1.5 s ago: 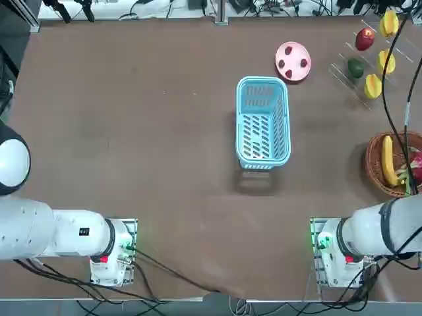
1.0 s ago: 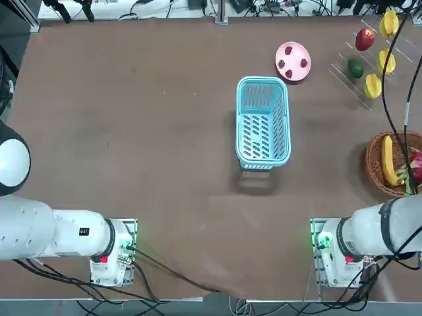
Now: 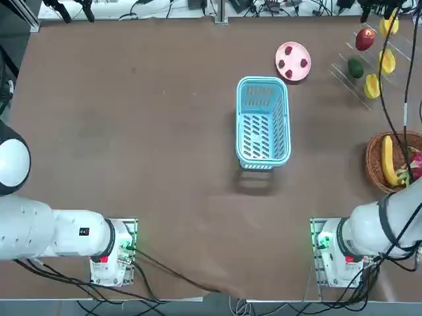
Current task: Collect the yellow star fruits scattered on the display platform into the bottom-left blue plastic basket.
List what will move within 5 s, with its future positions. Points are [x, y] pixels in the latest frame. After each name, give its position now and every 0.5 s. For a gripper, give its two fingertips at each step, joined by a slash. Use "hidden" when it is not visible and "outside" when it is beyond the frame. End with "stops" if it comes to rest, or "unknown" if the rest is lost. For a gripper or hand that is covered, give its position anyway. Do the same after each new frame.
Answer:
right gripper: [362, 22]/[386, 19] [368, 16]/[391, 17] [374, 11]/[396, 15] [388, 13]/[409, 15] [390, 18]/[409, 18] [388, 16]/[407, 16] [387, 17]/[405, 17] [385, 19]/[403, 19] [385, 20]/[400, 20] [387, 20]/[398, 20] [388, 20]/[396, 21]

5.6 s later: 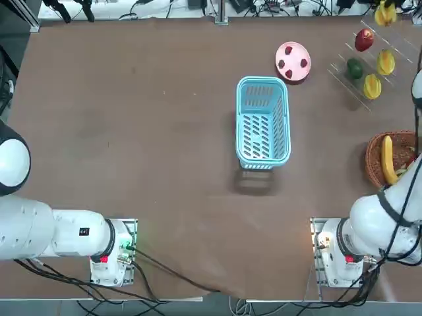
yellow star fruit: [386, 13] [342, 26] [300, 63] [274, 102] [266, 114] [258, 125] [256, 128] stops
right gripper: [386, 7]/[394, 8] [341, 17]/[348, 18] [298, 54]/[306, 56] [277, 87]/[286, 90] [292, 71]/[306, 76] [307, 55]/[326, 63] [345, 50]/[367, 55] [375, 53]/[396, 53] [383, 55]/[403, 55] [384, 56]/[403, 58] [382, 58]/[401, 59]

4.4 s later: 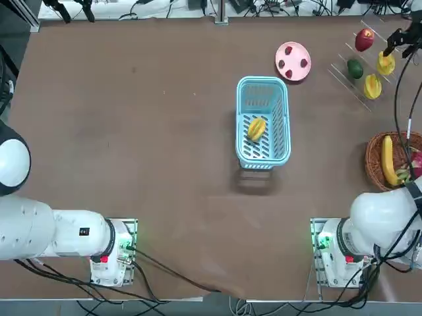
yellow star fruit: [386, 63] [386, 63] [386, 63] [386, 63] [386, 63] [385, 63] [385, 62] [386, 61] [380, 58] [338, 60] [293, 75]
right gripper: [384, 56]/[404, 57] [382, 57]/[401, 59] [380, 59]/[399, 60] [380, 56]/[399, 58] [381, 56]/[398, 58] [382, 56]/[396, 57] [383, 56]/[393, 57] [385, 55]/[393, 55] [378, 51]/[386, 51] [336, 51]/[344, 53] [291, 67]/[299, 70]

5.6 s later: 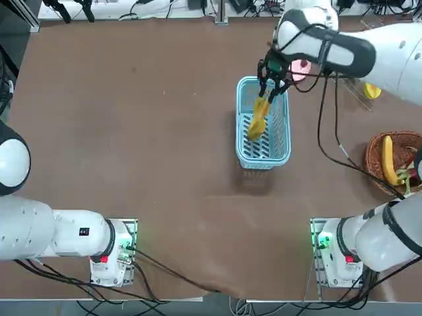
yellow star fruit: [262, 107] [253, 118] stops
right gripper: [260, 96]/[270, 102] [276, 78]/[293, 87] [323, 54]/[343, 61] [365, 50]/[386, 53] [388, 59]/[408, 61] [378, 67]/[397, 69] [374, 72]/[392, 74] [371, 78]/[390, 80] [370, 83]/[387, 85] [370, 82]/[386, 84] [371, 83]/[383, 85]

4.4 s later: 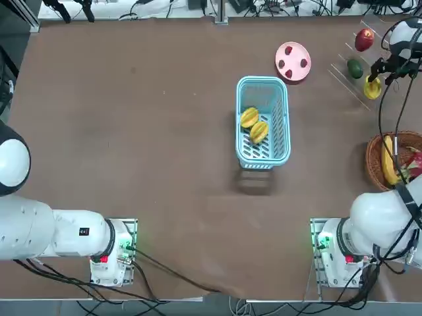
yellow star fruit: [259, 132] [259, 132] [259, 132] [259, 132] [259, 132] [259, 132] [259, 132] [259, 132] [259, 137] [259, 143] [259, 144]
yellow star fruit: [373, 86] [373, 87] [373, 87] [373, 87] [370, 82] [356, 66] [306, 74] [274, 97] [269, 110] [264, 123] [262, 126]
right gripper: [369, 82]/[386, 84] [371, 83]/[384, 85] [372, 84]/[382, 85] [372, 84]/[380, 86] [370, 78]/[378, 79] [356, 59]/[363, 61] [304, 67]/[311, 70] [272, 91]/[279, 93] [278, 79]/[291, 85] [285, 67]/[303, 77] [332, 43]/[357, 48]

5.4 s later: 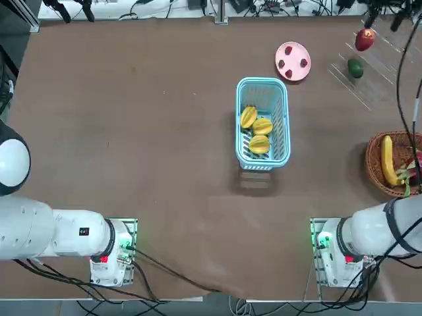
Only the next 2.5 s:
right gripper: [367, 28]/[393, 30] [374, 14]/[401, 15] [374, 11]/[401, 11] [375, 12]/[401, 10] [373, 13]/[399, 11] [371, 13]/[398, 11]

